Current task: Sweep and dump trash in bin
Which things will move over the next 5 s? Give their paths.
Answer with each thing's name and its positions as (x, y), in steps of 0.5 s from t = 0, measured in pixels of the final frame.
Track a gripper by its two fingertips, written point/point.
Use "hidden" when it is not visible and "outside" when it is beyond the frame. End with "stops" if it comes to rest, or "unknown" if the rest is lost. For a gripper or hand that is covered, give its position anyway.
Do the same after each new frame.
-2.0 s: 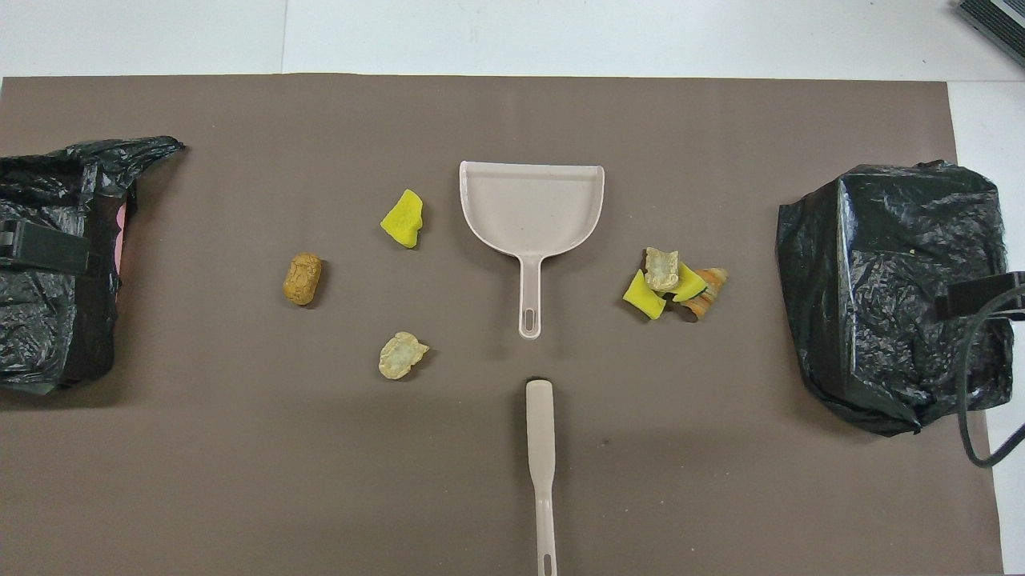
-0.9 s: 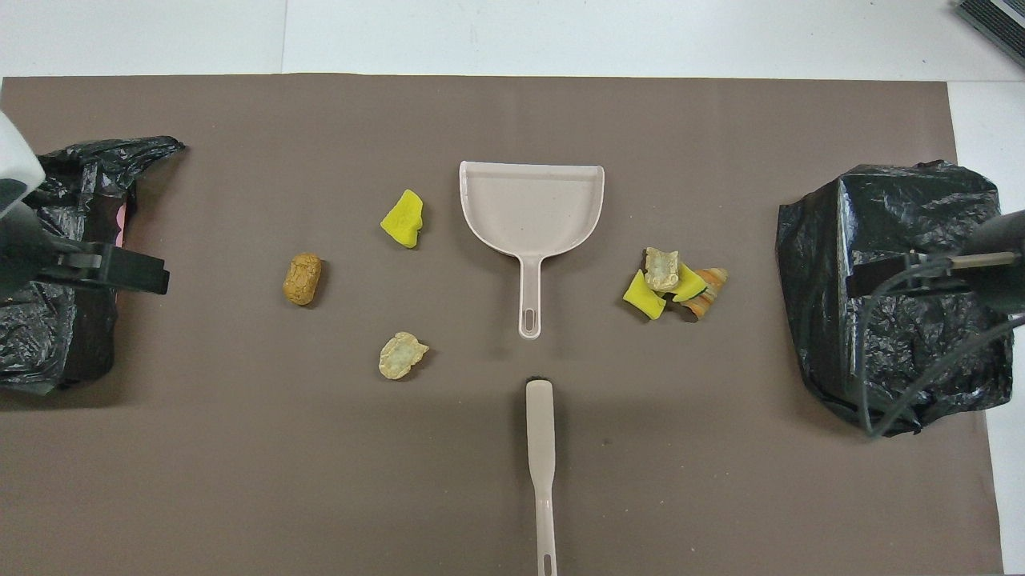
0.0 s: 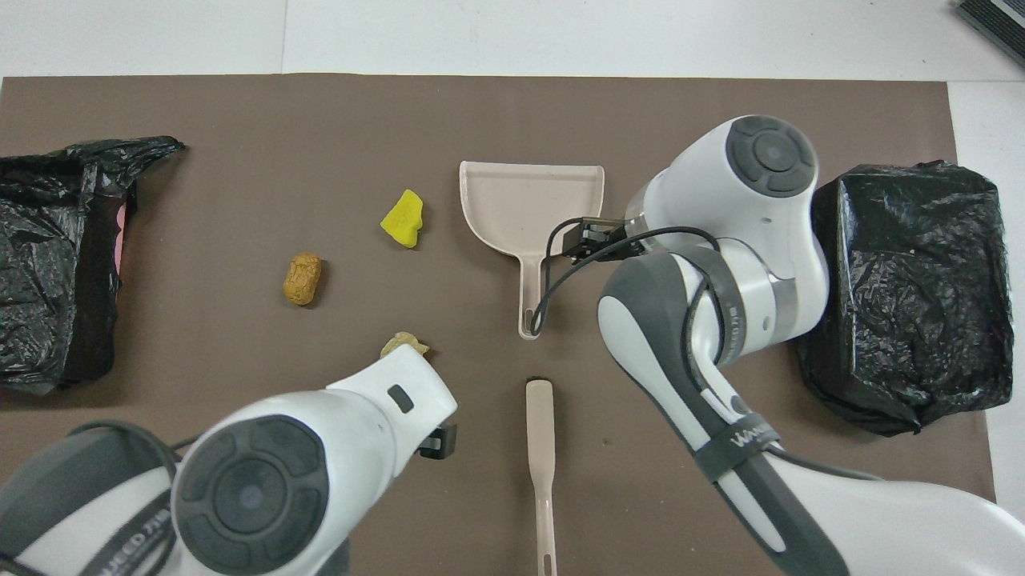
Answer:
beige dustpan: (532, 219) (532, 219) (532, 219) (530, 210) (528, 197) (562, 194) (581, 220) (573, 256) (536, 295) (530, 299) (525, 299)
beige hand brush: (541, 475) (541, 475) (541, 475) (541, 475) (541, 475) (542, 475) (498, 428) (406, 350) (273, 290) (257, 339) (326, 370)
brown nugget: (303, 278) (303, 278) (303, 278) (303, 278) (303, 278) (303, 278) (303, 278) (303, 278) (303, 278) (305, 278) (328, 274)
robot's left gripper: (429, 428)/(349, 421) (502, 484)/(430, 476) (566, 513)/(500, 506) (570, 514)/(506, 508) (563, 514)/(509, 509) (551, 523)/(533, 521) (533, 492)/(515, 492) (420, 383)/(402, 387) (295, 325)/(277, 331) (270, 374)/(253, 379) (348, 401)/(331, 407)
robot's right gripper: (634, 268)/(573, 259) (574, 288)/(516, 279) (558, 292)/(501, 285) (539, 293)/(518, 290) (545, 278)/(526, 280) (624, 260)/(607, 269) (672, 257)/(662, 273) (666, 282)/(660, 300) (626, 305)/(622, 323) (620, 311)/(615, 329) (616, 314)/(612, 333)

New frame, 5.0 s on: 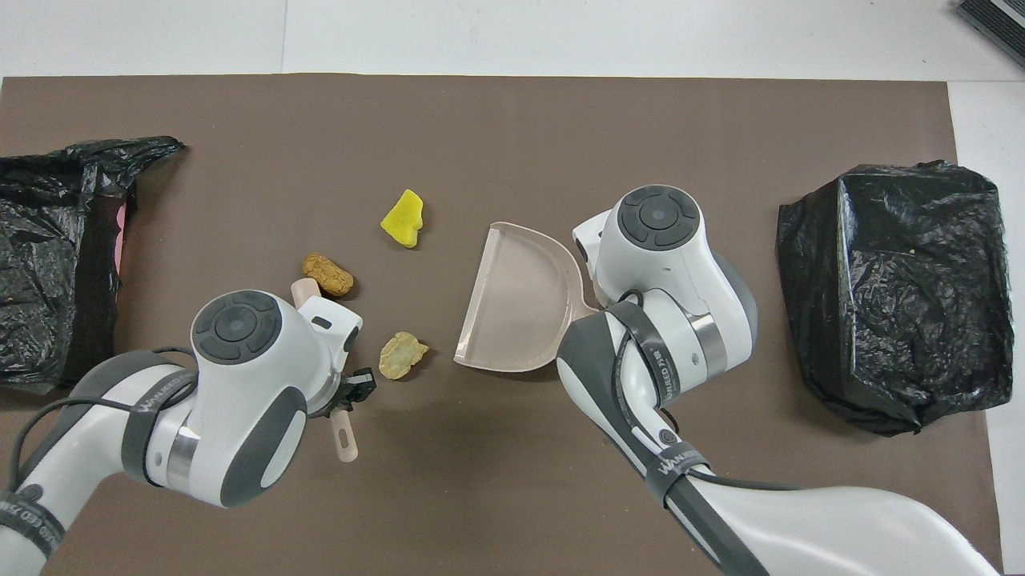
beige hand brush: (325, 370) (394, 376) (430, 351) (466, 330) (331, 283) (270, 299) (398, 353) (475, 379) (393, 297) (324, 235) (400, 278)
yellow sponge wedge: (404, 218) (404, 218) (404, 218) (404, 218) (404, 218) (404, 218) (404, 218) (404, 218) (404, 218) (404, 218) (445, 234)
brown nugget: (328, 274) (333, 272) (333, 272) (333, 272) (333, 272) (334, 272) (445, 287) (518, 290) (528, 290) stops
pale oval food scrap: (402, 355) (422, 349) (447, 328) hidden (464, 322) (465, 322) (479, 327) (513, 334) stops
robot's left gripper: (347, 401)/(330, 407) (423, 403)/(408, 411) (470, 391)/(455, 398) (494, 363)/(477, 370) (350, 319)/(332, 323) (280, 336)/(263, 339) (398, 386)/(381, 386) (495, 427)/(477, 426) (397, 334)/(379, 334) (318, 271)/(301, 269) (396, 317)/(380, 313)

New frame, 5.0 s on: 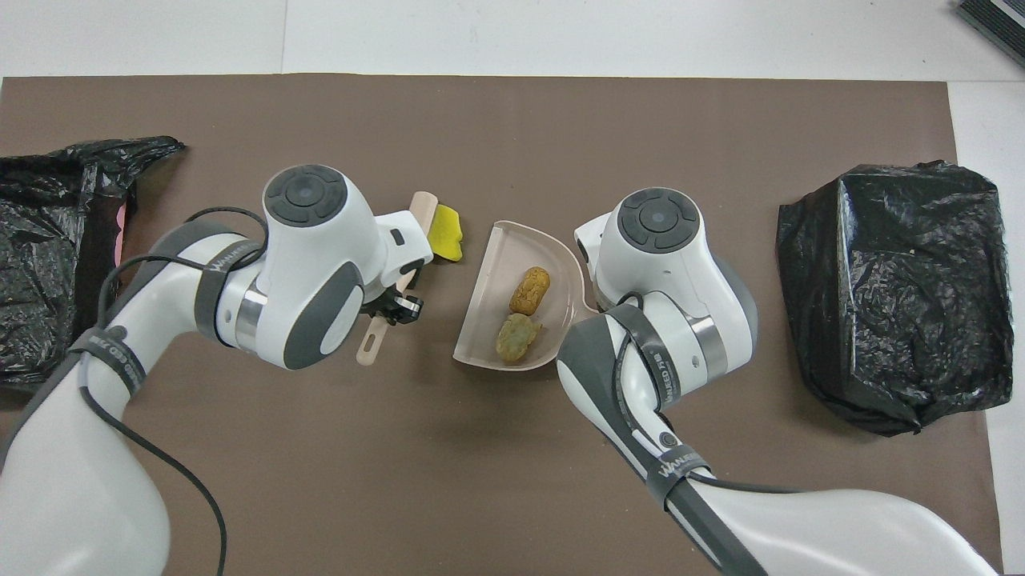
beige dustpan: (525, 299) (525, 299) (536, 288) (602, 246) (754, 241) (930, 267) (1006, 280) (1010, 287) (1006, 285) (1011, 279) (999, 289)
beige hand brush: (399, 277) (454, 334) (439, 330) (447, 362) (483, 434) (504, 490) (509, 507) (507, 500) stops
yellow sponge wedge: (444, 234) (508, 287) (528, 290) (589, 247) (737, 241) (911, 268) (984, 285) (946, 296) (918, 297) (920, 293) (916, 289)
brown nugget: (528, 290) (549, 309) (564, 304) (628, 268) (782, 265) (961, 290) hidden (979, 306) (975, 310) (965, 310) (961, 304)
pale oval food scrap: (517, 338) (520, 345) (529, 337) (585, 299) (732, 296) (910, 324) (984, 339) (982, 347) (946, 346) (952, 344) (956, 339)
robot's left gripper: (394, 316)/(378, 311) (459, 388)/(444, 381) (433, 363)/(416, 360) (454, 400)/(436, 401) (506, 514)/(488, 515) (527, 558)/(510, 560) (523, 558)/(506, 559) (524, 543)/(503, 545) (504, 423)/(437, 426) (392, 307)/(313, 306) (269, 289)/(179, 289)
robot's right gripper: (617, 316)/(612, 335) (617, 317)/(612, 335) (619, 313)/(614, 331) (696, 282)/(688, 301) (856, 276)/(846, 296) outside outside outside outside outside outside

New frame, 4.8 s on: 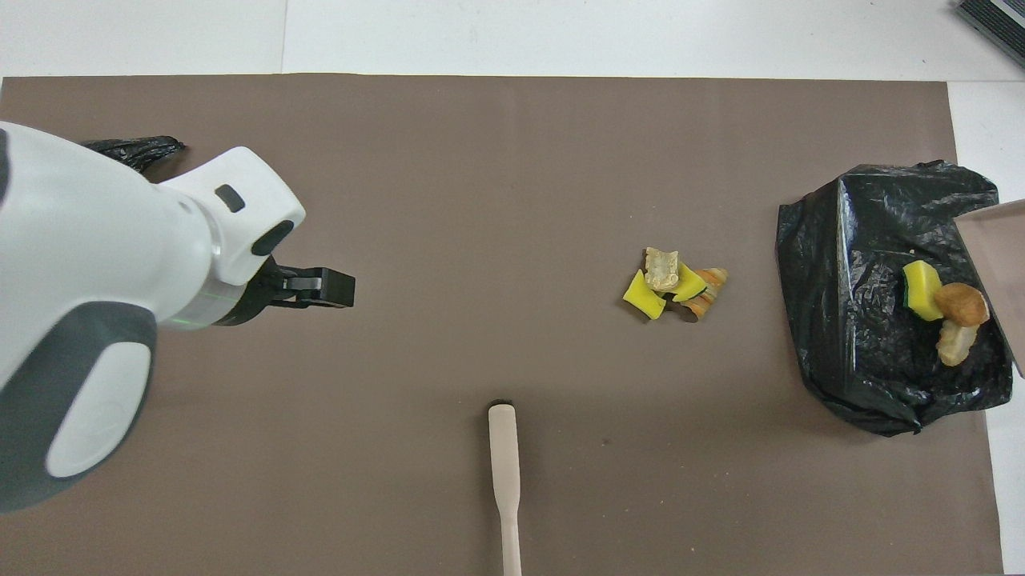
beige dustpan: (1019, 280) (978, 299) (837, 257) (665, 232) (539, 217) (494, 209) stops
robot's left gripper: (334, 294)/(250, 293) (227, 283)/(135, 282) (179, 281)/(87, 276) (136, 295)/(42, 293) (140, 294)/(45, 290) (142, 294)/(47, 290) (142, 295)/(47, 291) (143, 294)/(47, 290) (194, 258)/(103, 250) (341, 221)/(266, 213) (471, 247)/(407, 243)
robot's right gripper: outside outside (971, 286)/(960, 311) (731, 316)/(708, 327) (544, 299)/(522, 299) (496, 283)/(476, 282) (499, 279)/(480, 279) (538, 286)/(474, 288) (580, 380)/(506, 393) (564, 508)/(493, 518) (557, 553)/(491, 555)

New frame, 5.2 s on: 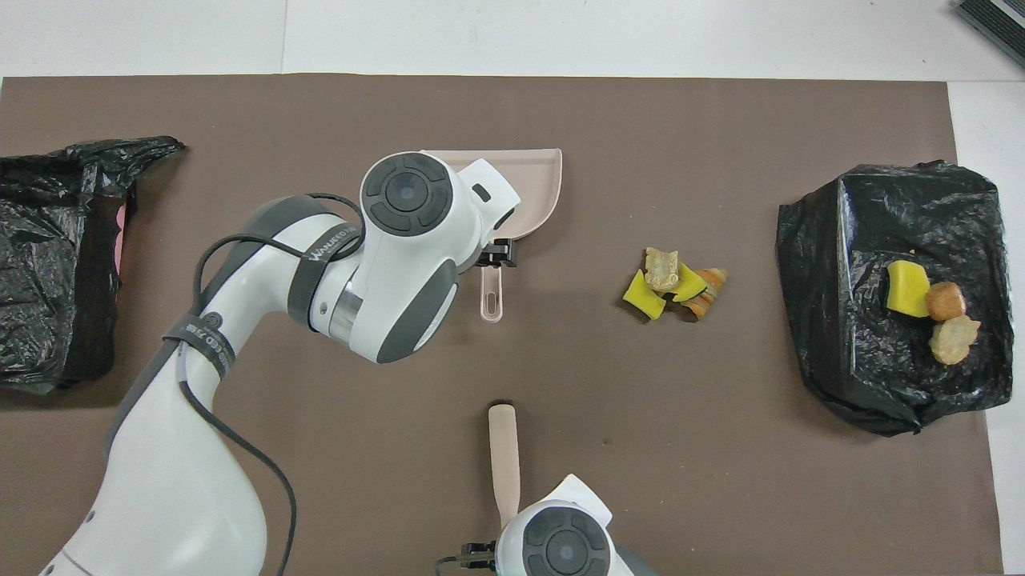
beige dustpan: (490, 208) (489, 207) (481, 193) (486, 202) (494, 217) (505, 267) (524, 293) (536, 310) (535, 313) stops
beige hand brush: (506, 496) (506, 496) (509, 496) (558, 474) (618, 448) (721, 390) (767, 336) (755, 328) (701, 340) (618, 359) (582, 362)
yellow sponge block: (644, 296) (644, 296) (644, 296) (644, 296) (644, 296) (644, 296) (644, 296) (639, 296) (607, 287) (542, 265) (509, 281)
notched yellow sponge piece: (685, 283) (685, 283) (685, 283) (685, 283) (685, 283) (685, 283) (685, 283) (680, 284) (639, 289) (552, 297) (519, 318)
pale bread chunk: (661, 269) (661, 269) (661, 269) (661, 269) (661, 269) (661, 269) (661, 269) (659, 269) (634, 270) (579, 273) (543, 285)
striped croissant piece: (703, 293) (703, 293) (703, 293) (703, 293) (703, 293) (703, 293) (703, 293) (699, 294) (661, 304) (579, 321) (551, 328)
robot's left gripper: (494, 257)/(432, 255) (513, 263)/(459, 262) (484, 253)/(465, 252) (473, 245)/(455, 238) (439, 261)/(426, 246) (439, 299)/(431, 281) (456, 323)/(449, 304) (467, 340)/(461, 322) stops
robot's right gripper: (551, 556)/(488, 556) (541, 551)/(483, 551) (518, 551)/(501, 551) (526, 552)/(509, 552) (626, 510)/(607, 510) (746, 441)/(726, 443) (813, 366)/(794, 371) (788, 365)/(771, 370) (721, 374)/(705, 376) (623, 402)/(607, 402) (587, 410)/(571, 409)

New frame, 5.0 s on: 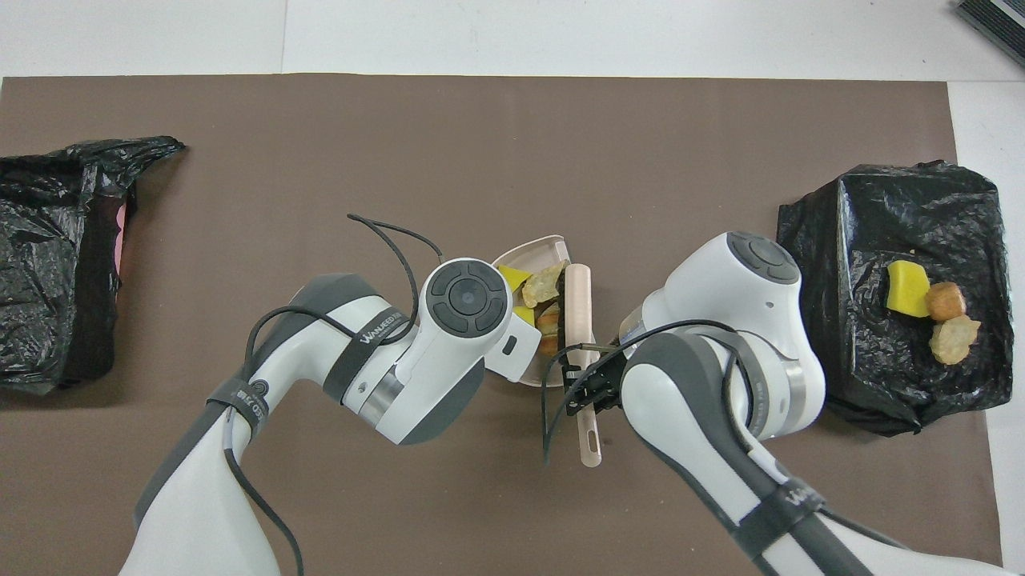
beige dustpan: (530, 315) (514, 302) (443, 270) (310, 238) (142, 221) (51, 211) hidden hidden hidden hidden (231, 181)
beige hand brush: (581, 362) (635, 358) (641, 392) (576, 441) (541, 472) (544, 481) stops
yellow sponge block: (509, 282) (490, 272) (418, 243) (285, 212) (113, 196) (10, 189) hidden hidden hidden hidden hidden
notched yellow sponge piece: (519, 318) (502, 323) (430, 302) (295, 275) (125, 263) (27, 258) hidden hidden hidden hidden hidden
pale bread chunk: (543, 285) (526, 271) (458, 240) (329, 207) (157, 191) (54, 182) hidden (21, 304) stops
striped croissant piece: (551, 328) (535, 318) (468, 288) (341, 258) (174, 245) (77, 237) hidden (50, 256) (50, 256) hidden hidden
robot's left gripper: (461, 345)/(455, 326) (449, 333)/(444, 314) (372, 297)/(368, 276) (203, 264)/(198, 242) (13, 257)/(7, 233) outside outside outside outside outside (147, 233)/(131, 213)
robot's right gripper: (587, 410)/(571, 409) (638, 404)/(622, 404) (694, 453)/(674, 454) (560, 498)/(540, 498) (560, 526)/(543, 526) (552, 538)/(535, 539) (556, 537)/(538, 538) (574, 531)/(517, 534) (601, 460)/(536, 459) (696, 398)/(622, 389) (779, 340)/(699, 326)

